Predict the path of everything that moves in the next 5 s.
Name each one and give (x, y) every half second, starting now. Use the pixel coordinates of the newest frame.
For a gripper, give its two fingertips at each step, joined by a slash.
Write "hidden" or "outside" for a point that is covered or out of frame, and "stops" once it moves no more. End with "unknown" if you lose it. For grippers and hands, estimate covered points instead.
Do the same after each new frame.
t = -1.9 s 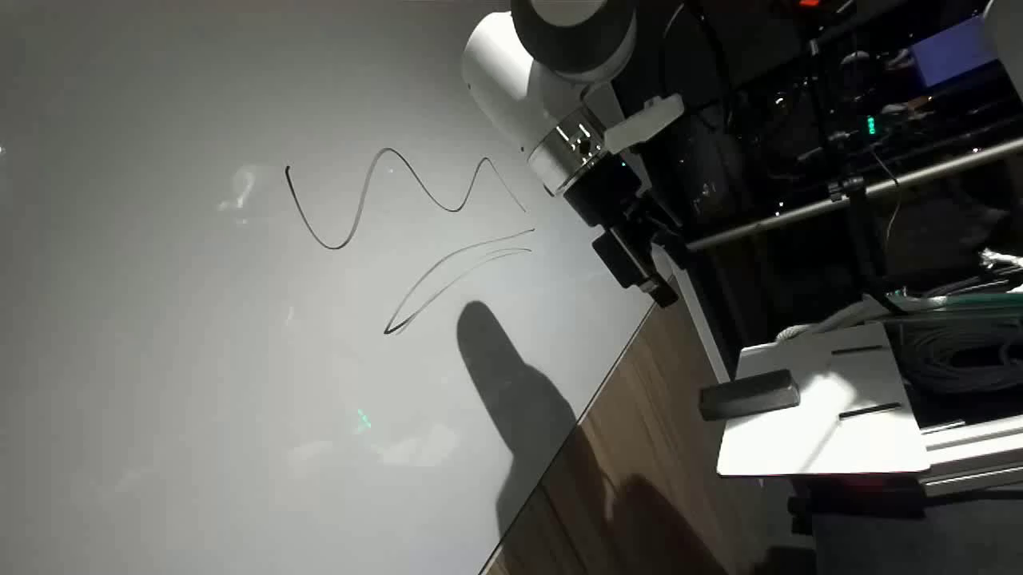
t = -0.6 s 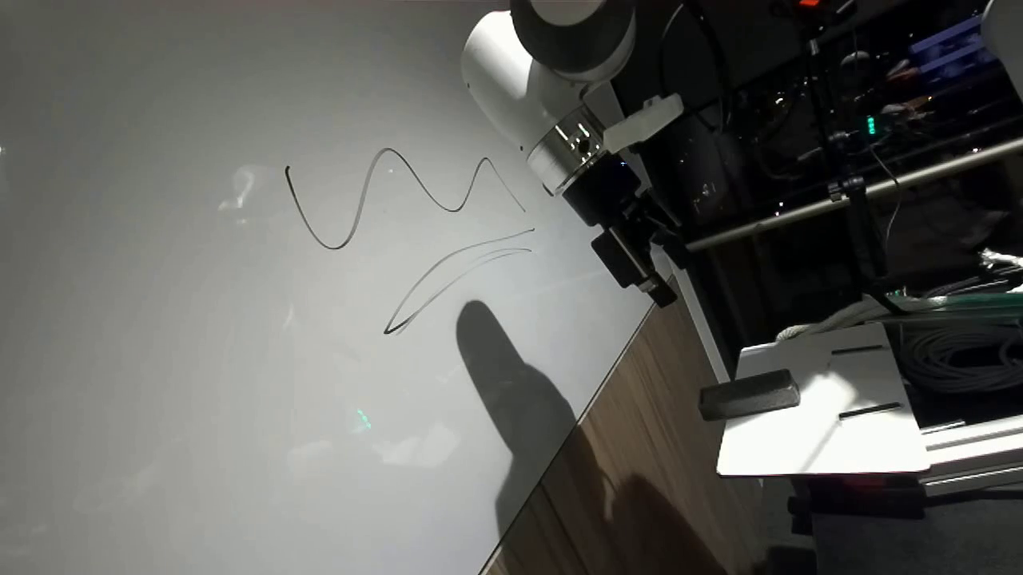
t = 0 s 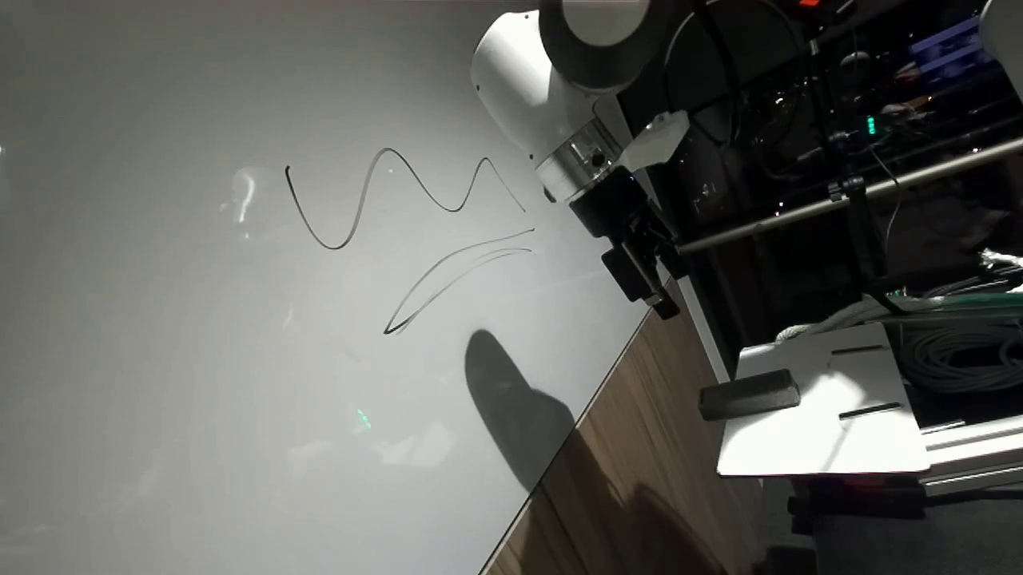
gripper: (682, 276)/(673, 314) (703, 293)/(698, 330) (721, 299)/(718, 333) (738, 307)/(741, 342) (739, 308)/(741, 342) (732, 330)/(733, 364) (748, 356)/(754, 393) (758, 362)/(767, 402) (758, 359)/(766, 398) (767, 368)/(777, 406) (771, 383)/(779, 408)

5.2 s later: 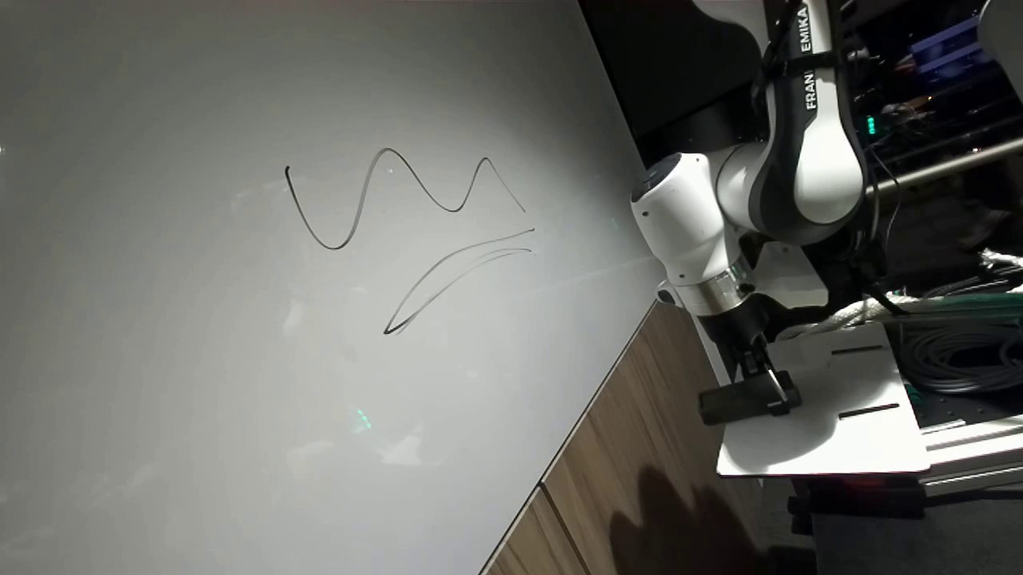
black whiteboard eraser: (750, 398) (750, 398) (750, 398) (750, 398) (750, 398) (733, 394) (650, 375) (568, 356) (489, 327) (414, 277) (339, 219)
gripper: (769, 379)/(780, 411) (765, 370)/(781, 413) (763, 370)/(778, 413) (756, 367)/(770, 409) (761, 380)/(769, 405) (760, 380)/(768, 405) (724, 372)/(733, 397) (605, 349)/(608, 375) (510, 312)/(505, 337) (447, 277)/(435, 300) (379, 216)/(360, 237)

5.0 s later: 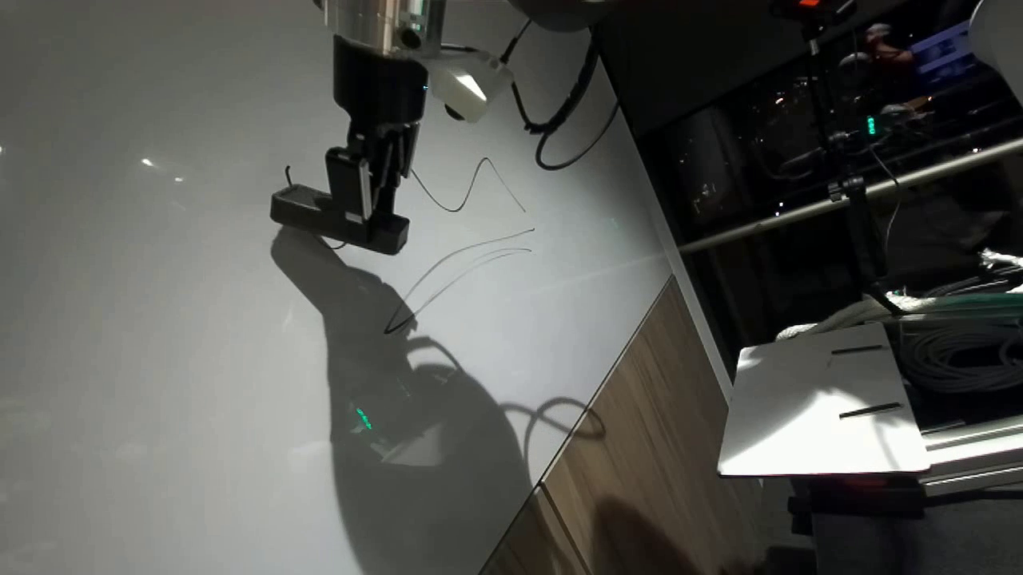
black whiteboard eraser: (339, 219) (316, 165) (312, 172) (313, 209) (316, 241) (339, 241) (406, 209) (470, 175) (513, 154) (501, 161) (446, 165)
gripper: (379, 216)/(360, 237) (355, 167)/(333, 187) (347, 185)/(324, 207) (346, 197)/(324, 219) (353, 252)/(331, 279) (373, 248)/(353, 274) (431, 215)/(415, 237) (490, 179)/(476, 197) (537, 155)/(523, 170) (524, 167)/(510, 182) (463, 177)/(447, 193)

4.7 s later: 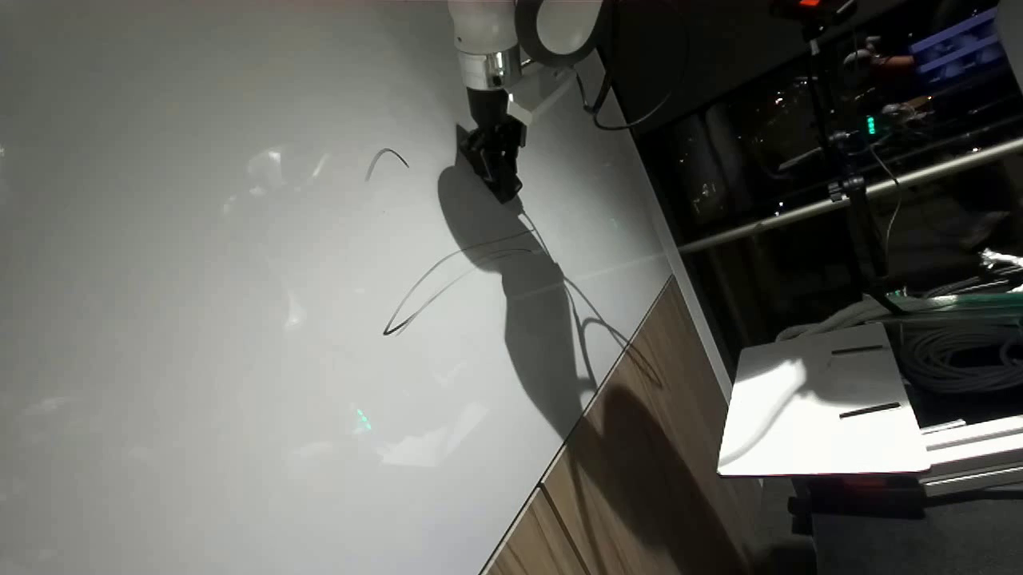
black whiteboard eraser: (491, 166) (423, 165) (385, 165) (342, 185) (360, 177) (397, 159) (458, 146) (503, 164) (524, 188) (520, 215) (507, 248)
gripper: (508, 173)/(494, 188) (442, 174)/(425, 191) (412, 173)/(395, 192) (375, 194)/(356, 217) (378, 195)/(360, 217) (424, 164)/(409, 183) (480, 145)/(467, 162) (524, 168)/(513, 186) (545, 187)/(534, 204) (542, 211)/(532, 228) (525, 248)/(516, 267)

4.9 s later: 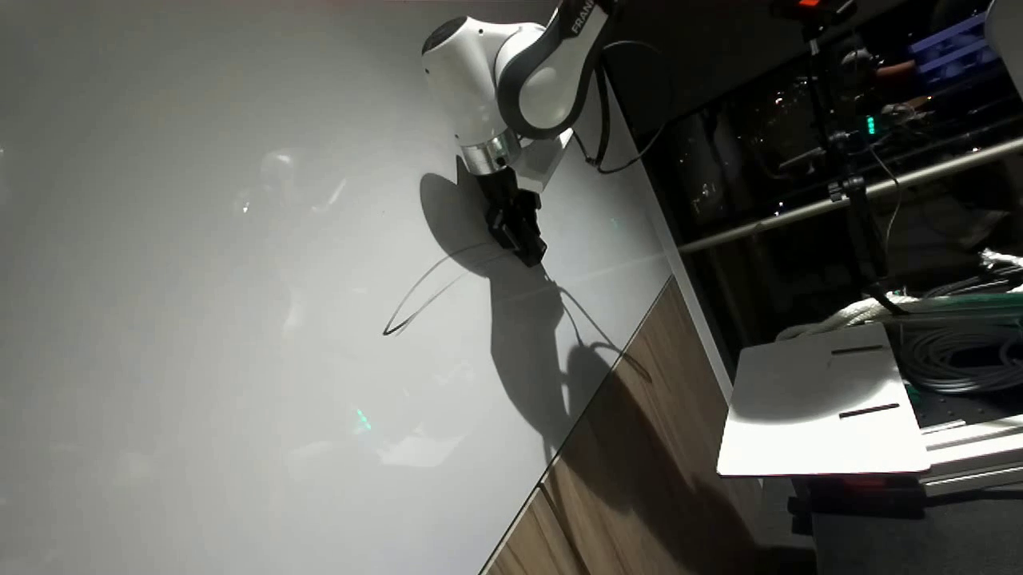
black whiteboard eraser: (516, 235) (482, 283) (447, 331) (408, 358) (402, 340) (450, 282) (488, 252) (523, 230) (536, 220) (516, 226) (489, 221)
gripper: (532, 236)/(523, 255) (491, 275)/(482, 298) (463, 319)/(452, 345) (439, 363)/(427, 393) (430, 340)/(417, 370) (473, 281)/(461, 306) (534, 237)/(524, 257) (565, 227)/(555, 244) (554, 217)/(543, 234) (533, 229)/(522, 247) (503, 221)/(494, 241)

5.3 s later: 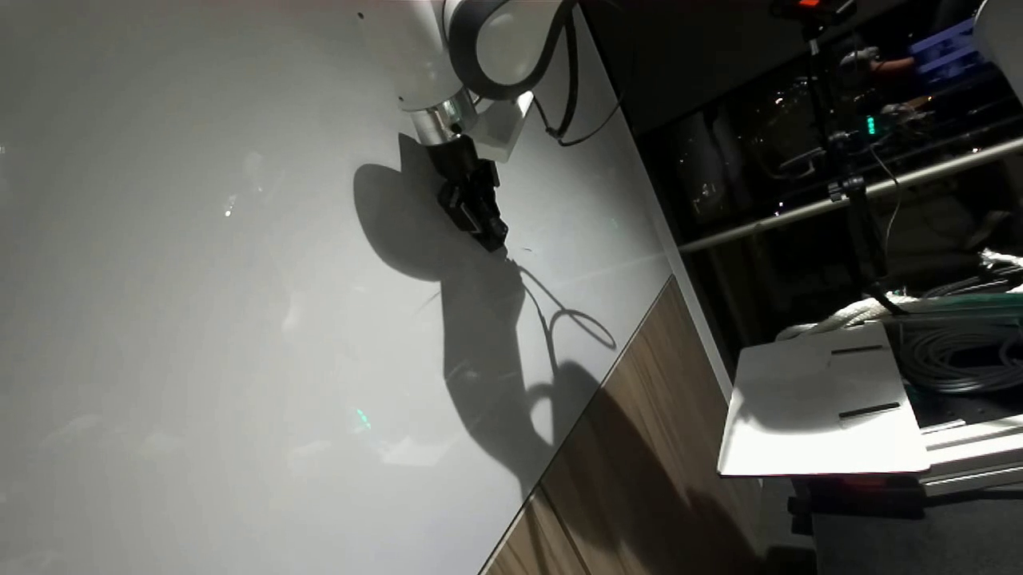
black whiteboard eraser: (473, 214) (499, 219) (526, 226) (538, 238) (517, 250) (490, 244) (507, 238) (513, 242) (511, 249) (479, 281) (443, 316)
gripper: (492, 216)/(483, 237) (506, 219)/(501, 239) (543, 226)/(539, 245) (557, 234)/(553, 252) (531, 250)/(529, 271) (502, 237)/(501, 260) (521, 234)/(522, 257) (540, 232)/(541, 253) (534, 238)/(535, 259) (477, 270)/(478, 296) (459, 312)/(460, 341)

